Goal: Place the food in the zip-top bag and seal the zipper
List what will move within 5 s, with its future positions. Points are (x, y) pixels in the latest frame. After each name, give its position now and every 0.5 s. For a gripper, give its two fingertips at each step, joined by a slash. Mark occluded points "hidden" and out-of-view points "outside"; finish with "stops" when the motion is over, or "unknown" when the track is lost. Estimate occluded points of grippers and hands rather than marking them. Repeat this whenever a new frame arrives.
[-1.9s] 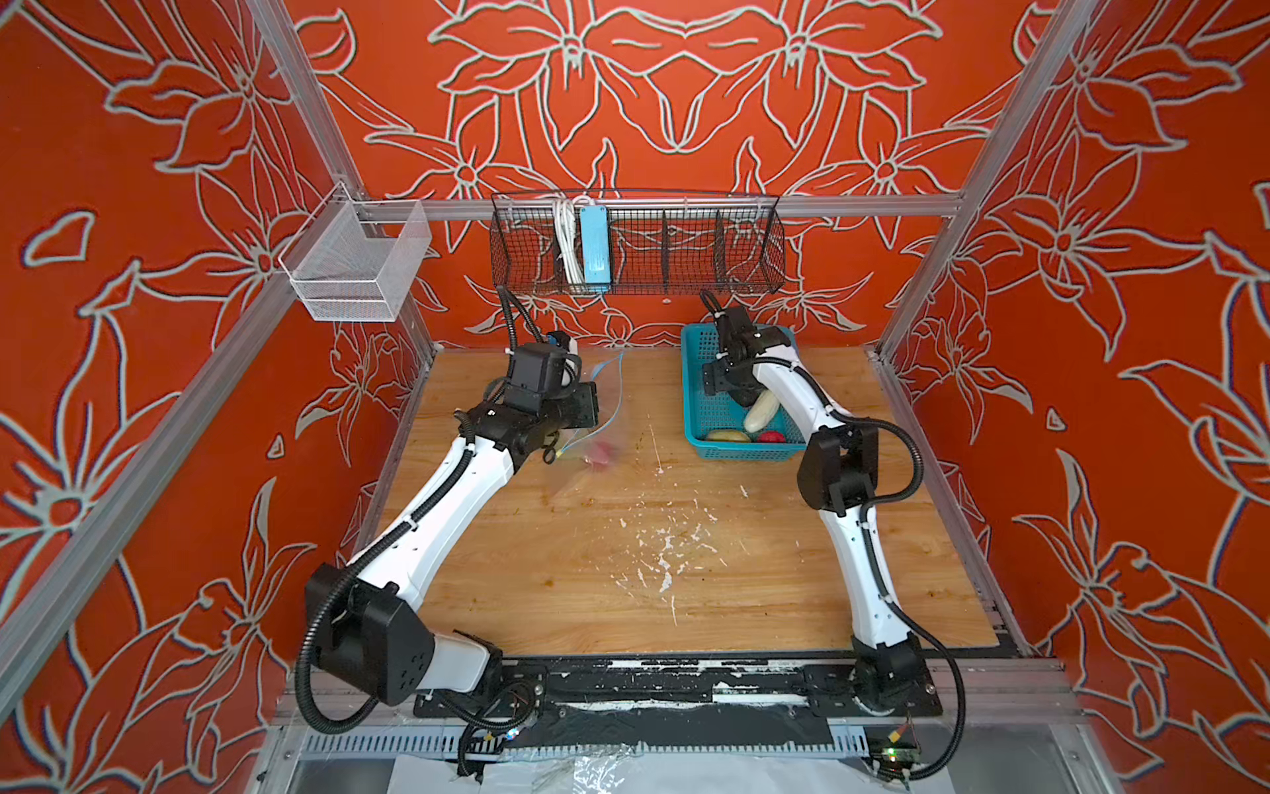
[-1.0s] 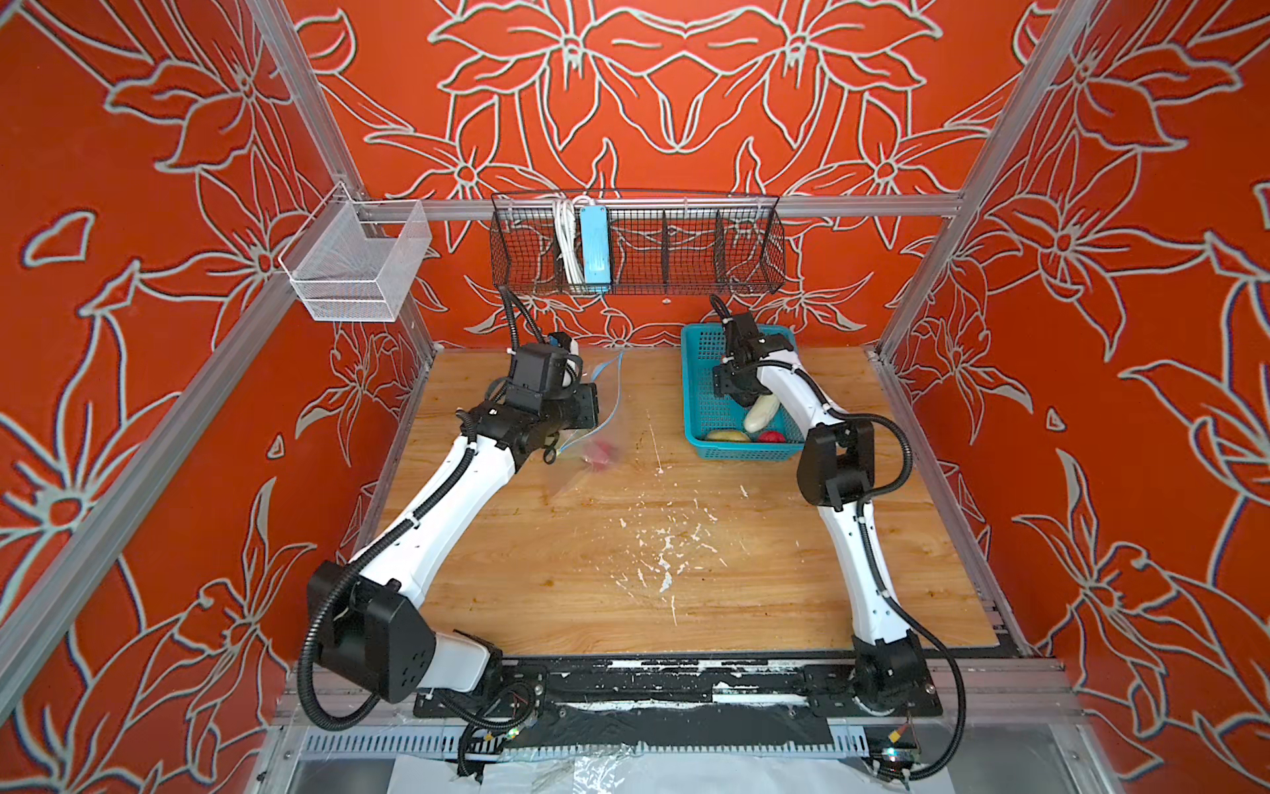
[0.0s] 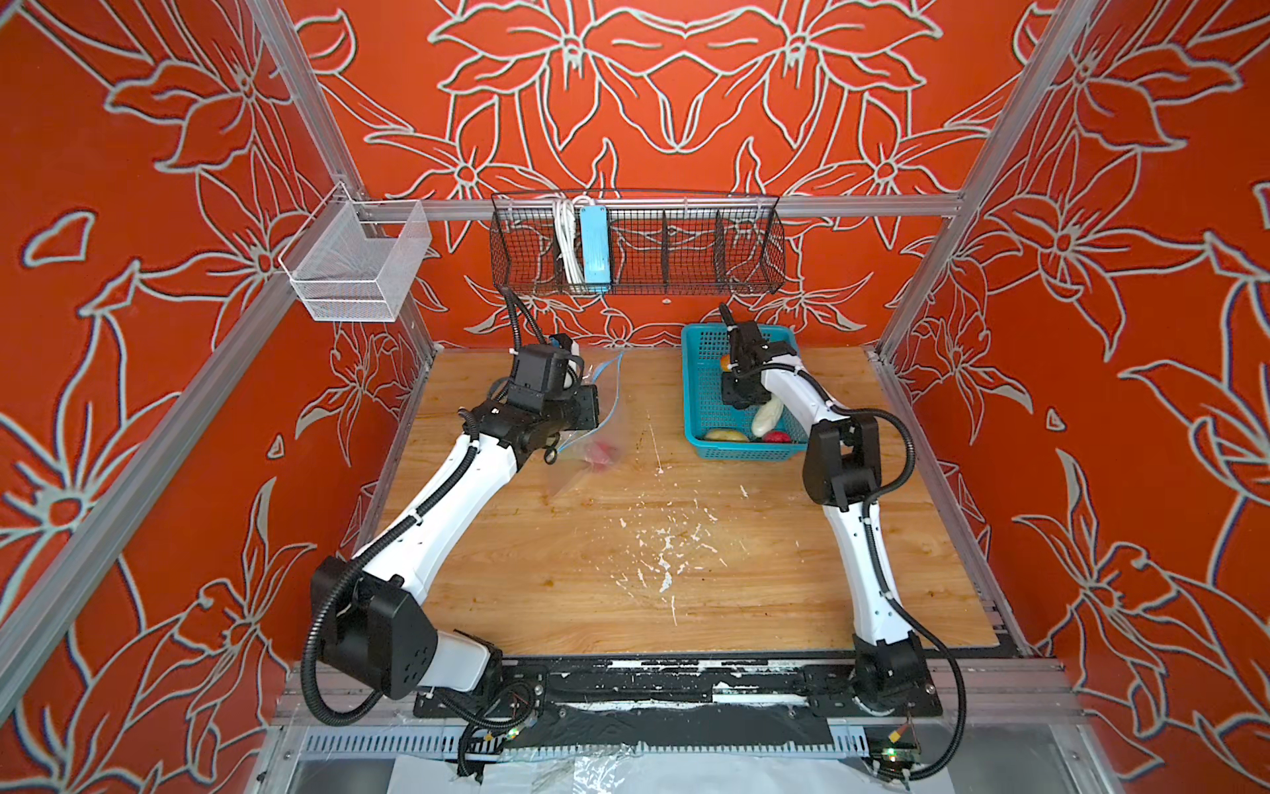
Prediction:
dark avocado: (742, 395) (740, 395) (742, 401) (744, 407) (737, 395) (720, 385) (694, 378) (663, 375) (631, 379) (597, 389) (603, 387)
right gripper: (726, 401)/(752, 401) (728, 397)/(748, 403) (732, 403)/(748, 411) (734, 405)/(748, 417) (727, 390)/(736, 408) (710, 378)/(718, 399) (686, 367)/(692, 392) (655, 363)/(660, 388) (624, 367)/(627, 395) (591, 377)/(593, 407) (597, 377)/(599, 407)

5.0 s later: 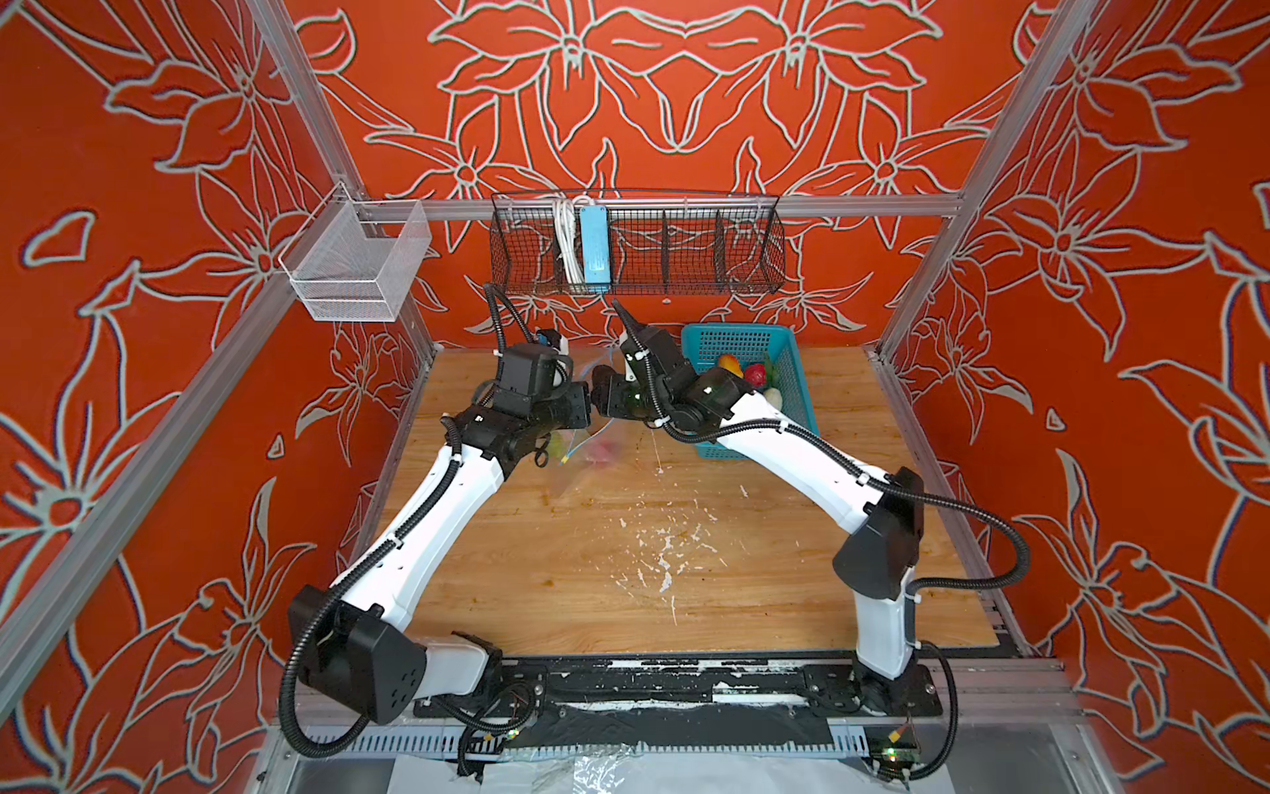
dark avocado: (603, 387) (607, 375) (596, 417) (593, 463) stops
right gripper: (597, 377)/(599, 407) (599, 365)/(601, 395) (589, 380)/(591, 410) (587, 372)/(589, 404) (591, 368)/(595, 398) (614, 362)/(620, 390) (656, 359)/(660, 388) (684, 361)/(690, 388) (703, 367)/(713, 390) (718, 370)/(736, 386) (724, 371)/(752, 379)

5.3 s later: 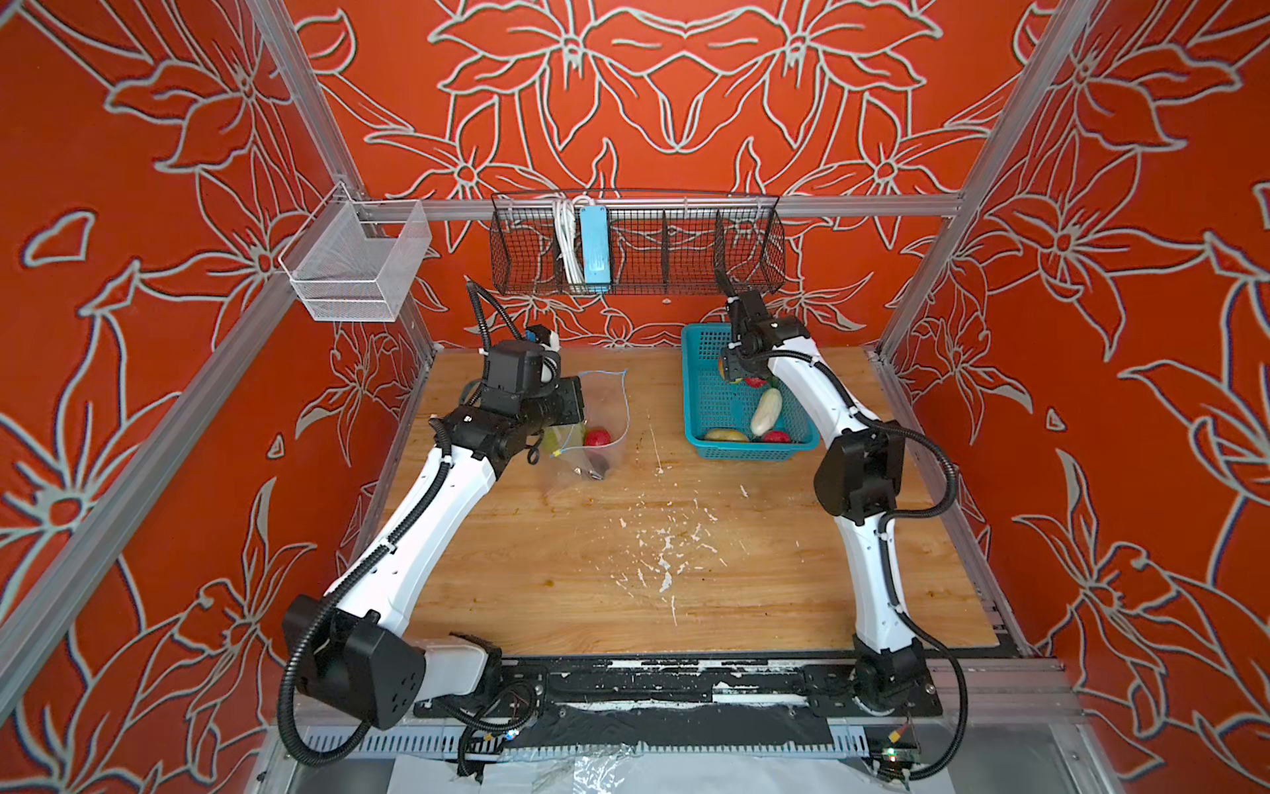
right gripper: (724, 373)/(754, 379) (724, 376)/(757, 381) (725, 375)/(760, 379) (732, 376)/(763, 379) (738, 375)/(765, 379) (744, 370)/(768, 379) (749, 364)/(771, 379) stops

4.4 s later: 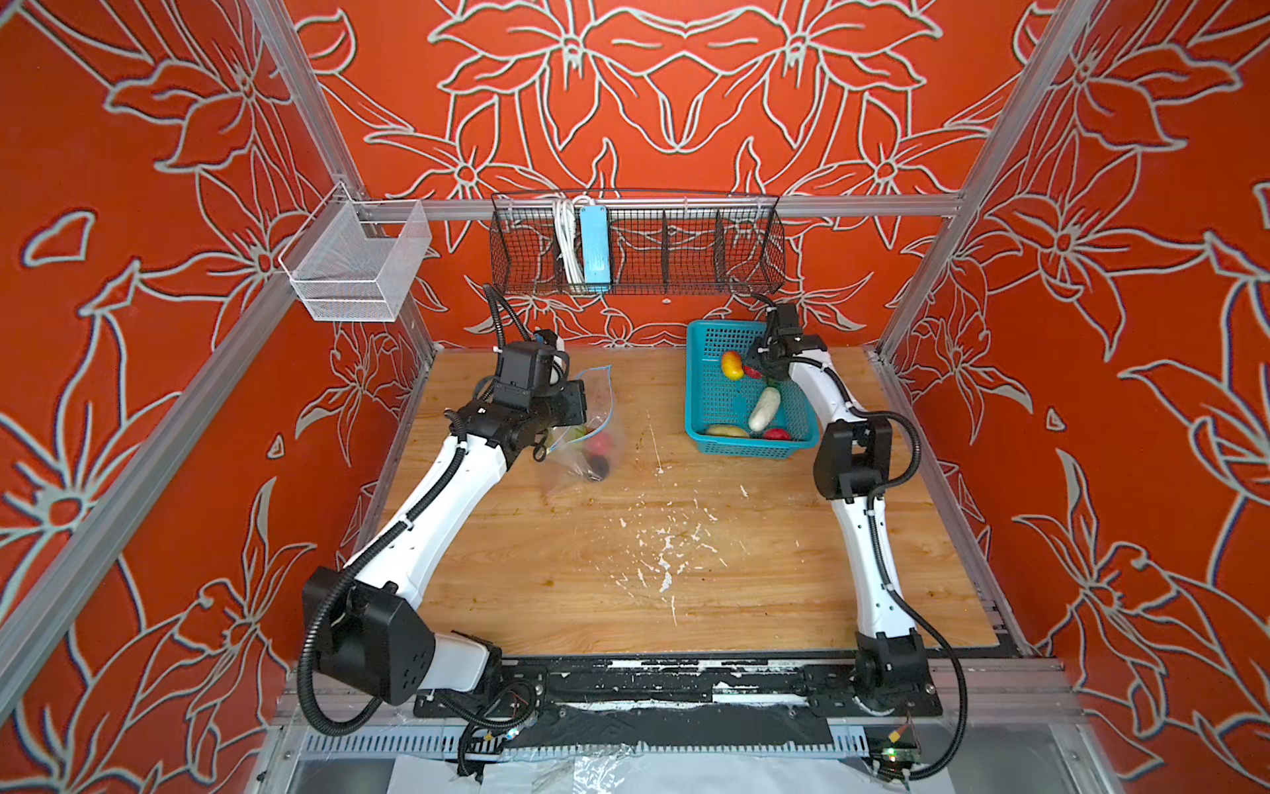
round red fruit: (756, 369) (756, 369) (756, 369) (756, 370) (756, 371) (752, 369) (741, 367) (722, 366) (699, 362) (672, 364) (640, 374)
right gripper: (748, 359)/(768, 379) (750, 359)/(767, 379) (751, 358)/(766, 379) (752, 358)/(766, 380) (752, 359)/(768, 381) (748, 357)/(764, 380) (739, 355)/(753, 379) (719, 354)/(733, 376) (697, 350)/(709, 372) (670, 352)/(682, 374) (638, 361)/(649, 383)

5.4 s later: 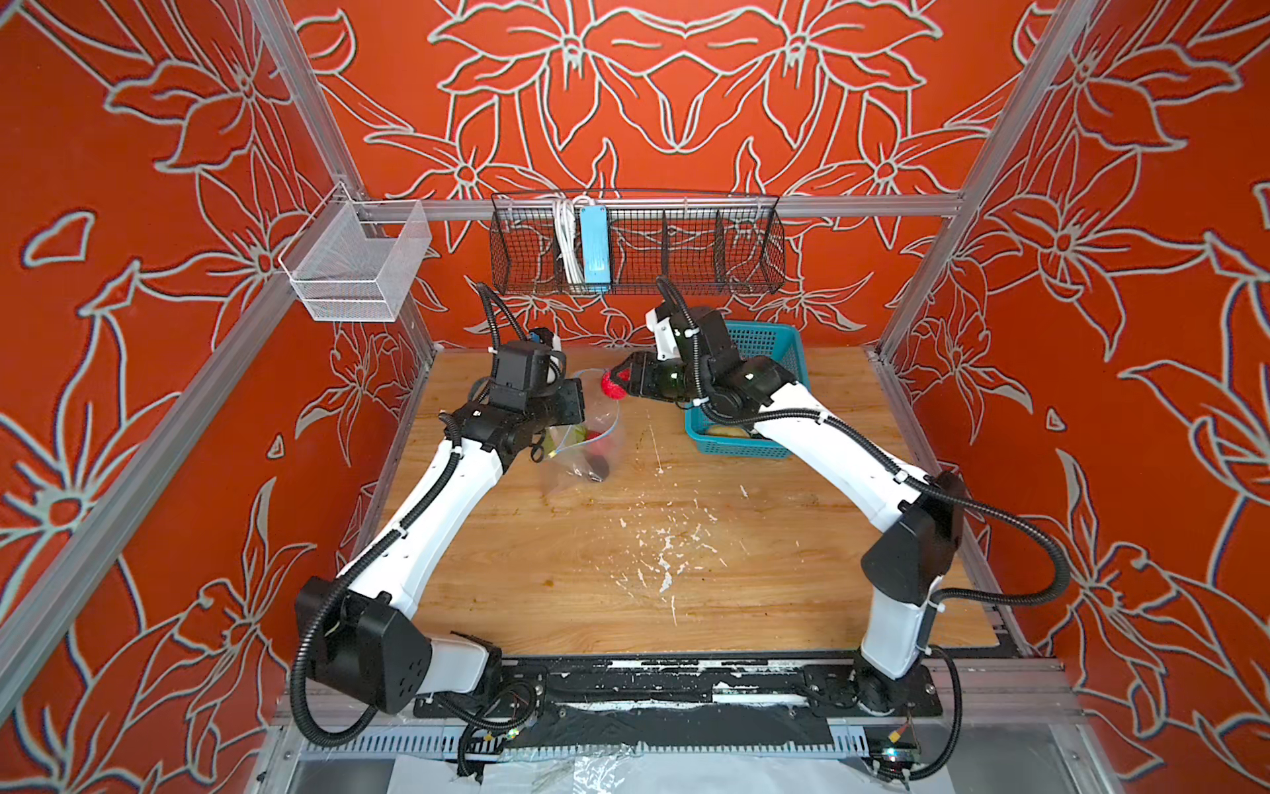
round red fruit: (613, 385) (594, 398) (589, 413) (587, 424) (587, 419) (587, 401) (599, 412) (618, 428) (614, 433) (604, 441) (602, 443)
right gripper: (611, 371)/(621, 393) (590, 386)/(602, 406) (583, 397)/(594, 418) (581, 403)/(589, 427) (581, 400)/(590, 423) (581, 385)/(591, 409) (593, 398)/(606, 419) (617, 414)/(633, 432) (628, 412)/(650, 430) (637, 410)/(662, 428) (658, 399)/(679, 417)

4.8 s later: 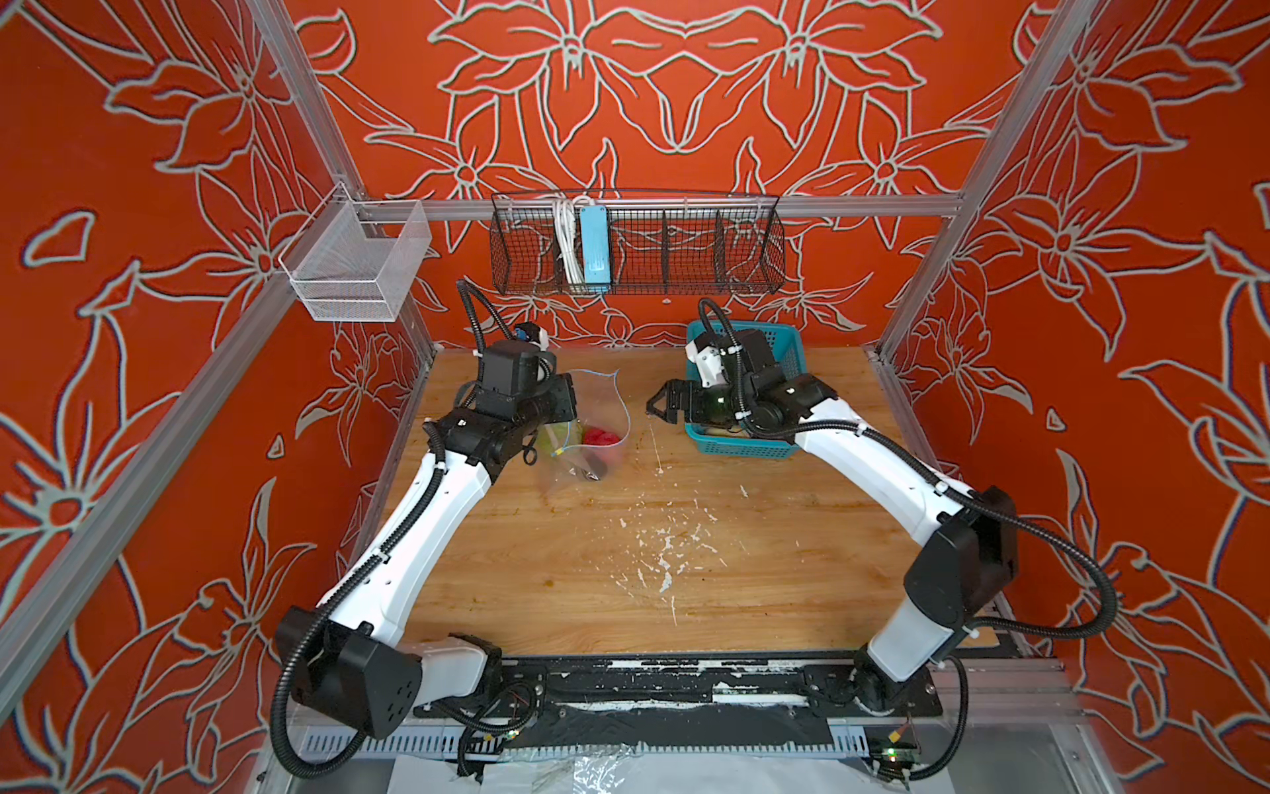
right gripper: (647, 405)/(671, 423) (675, 391)/(693, 409) (697, 394)/(712, 410) (715, 403)/(727, 417) (716, 405)/(745, 415) (723, 414)/(757, 420) (716, 419)/(752, 424) (710, 422)/(746, 426) (707, 425)/(740, 429) (707, 420)/(739, 428) (704, 407)/(734, 416)

